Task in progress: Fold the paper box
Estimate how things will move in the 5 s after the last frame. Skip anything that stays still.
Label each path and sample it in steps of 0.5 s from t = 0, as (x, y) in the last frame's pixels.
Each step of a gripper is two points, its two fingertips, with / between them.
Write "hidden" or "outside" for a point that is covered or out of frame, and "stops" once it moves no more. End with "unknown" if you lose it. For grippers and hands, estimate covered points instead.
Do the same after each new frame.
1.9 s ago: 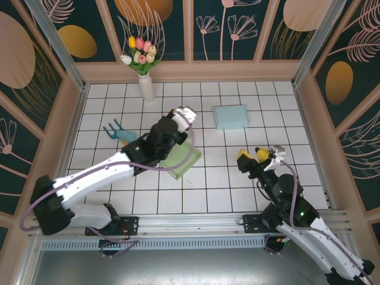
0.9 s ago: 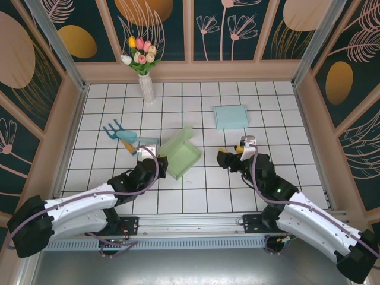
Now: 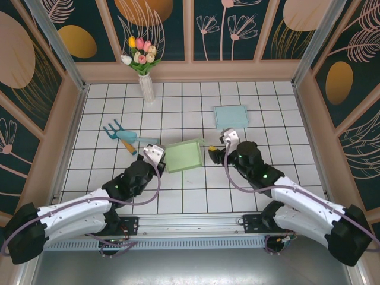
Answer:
light green paper box: (183, 156) (185, 158) (186, 160) (188, 160) (190, 160) (193, 151) (195, 145) (198, 151) (198, 154) stops
robot's left gripper: (162, 149)/(162, 149) (165, 149)/(165, 149) (167, 150)/(167, 150) (172, 151)/(172, 151) (177, 145)/(177, 145) (177, 141)/(177, 141) (180, 133)/(181, 133) (185, 138)/(185, 139) (186, 139)/(186, 140) (186, 140)/(186, 141) (189, 135)/(189, 136)
robot's right gripper: (211, 146)/(224, 138) (215, 150)/(226, 140) (210, 156)/(217, 145) (207, 159)/(212, 150) (204, 165)/(208, 157) (209, 160)/(215, 150) (215, 141)/(223, 128) (238, 140)/(241, 127) (226, 157)/(226, 146) (218, 155)/(218, 144) (213, 160)/(212, 149)

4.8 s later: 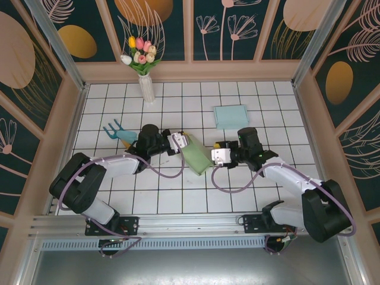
light green paper box: (197, 154) (196, 154) (195, 154) (195, 155) (194, 157) (192, 160) (188, 163) stops
robot's left gripper: (188, 137)/(188, 137) (190, 135)/(190, 135) (190, 135)/(190, 135) (190, 136)/(190, 137) (190, 138)/(190, 138) (187, 141)/(187, 141) (182, 145)/(182, 146) (179, 148)/(180, 149) (170, 153)/(174, 155) (155, 154)/(162, 155) (145, 139)/(154, 138)
robot's right gripper: (215, 159)/(214, 148) (211, 162)/(211, 150) (211, 165)/(211, 152) (213, 166)/(212, 155) (210, 166)/(209, 157) (208, 167)/(207, 159) (205, 170)/(204, 162) (205, 173)/(203, 164) (208, 176)/(207, 168) (209, 175)/(207, 166) (204, 165)/(205, 157)

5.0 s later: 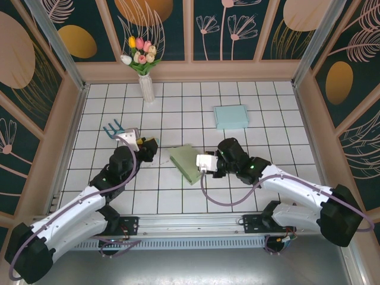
robot's left gripper: (145, 139)/(154, 139) (146, 137)/(156, 136) (148, 141)/(157, 140) (153, 149)/(162, 149) (163, 139)/(172, 140) (169, 142)/(176, 143) (168, 146)/(175, 147) (162, 150)/(171, 149) (157, 154)/(165, 149) (161, 159)/(170, 155) (161, 163)/(172, 158)
robot's right gripper: (204, 166)/(205, 158) (204, 146)/(208, 144) (193, 162)/(197, 160) (191, 161)/(196, 159) (201, 160)/(211, 163) (204, 160)/(213, 166) (201, 161)/(210, 166) (200, 155)/(210, 158) (198, 156)/(209, 157) stops

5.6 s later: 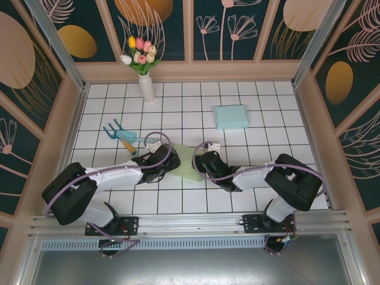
robot's right gripper: (196, 157)/(206, 157) (196, 157)/(206, 157) (196, 156)/(207, 157) (195, 161)/(206, 161) (194, 162)/(204, 162) (195, 169)/(205, 169) (194, 171)/(204, 172) (193, 172)/(203, 172) (195, 172)/(203, 171) stops

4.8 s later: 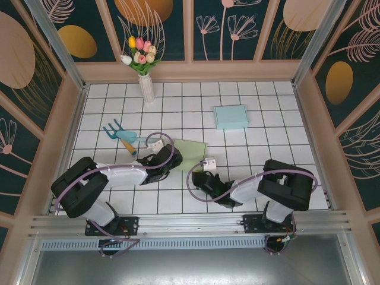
robot's left gripper: (168, 160)/(177, 155) (168, 160)/(177, 155) (170, 159)/(179, 155) (172, 158)/(181, 153) (166, 161)/(177, 157) (160, 137)/(178, 137) (176, 134)/(188, 135) (185, 136)/(193, 138) (187, 140)/(194, 141) (175, 142)/(184, 142) (174, 152)/(182, 151)
robot's right gripper: (196, 171)/(204, 170) (198, 169)/(207, 168) (202, 159)/(211, 159) (201, 155)/(209, 155) (206, 157)/(213, 158) (208, 159)/(209, 159) (205, 160)/(206, 160) (207, 156)/(207, 156) (208, 155)/(208, 155) (215, 159)/(216, 160) (207, 174)/(207, 175)

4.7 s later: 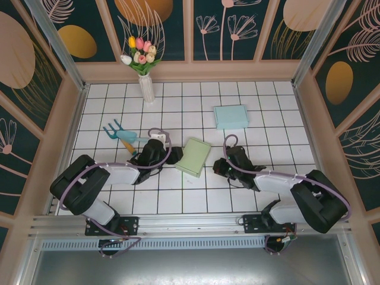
light green paper box: (193, 157) (193, 157) (194, 156) (195, 155) (194, 154) (194, 154) (194, 154) (197, 148) (197, 126) (189, 121) (186, 122)
robot's left gripper: (172, 150)/(181, 150) (175, 154)/(183, 153) (181, 156)/(188, 155) (176, 151)/(185, 149) (161, 156)/(170, 154) (170, 166)/(177, 163) (178, 168)/(185, 164) (185, 156)/(192, 154) (176, 128)/(185, 126) (170, 119)/(179, 117) (156, 118)/(174, 113)
robot's right gripper: (215, 166)/(215, 166) (204, 175)/(205, 175) (196, 178)/(197, 178) (198, 171)/(199, 171) (210, 149)/(222, 150) (202, 137)/(217, 135) (200, 141)/(210, 139) (204, 140)/(213, 138) (200, 123)/(209, 122) (194, 122)/(204, 122) (197, 122)/(210, 122)

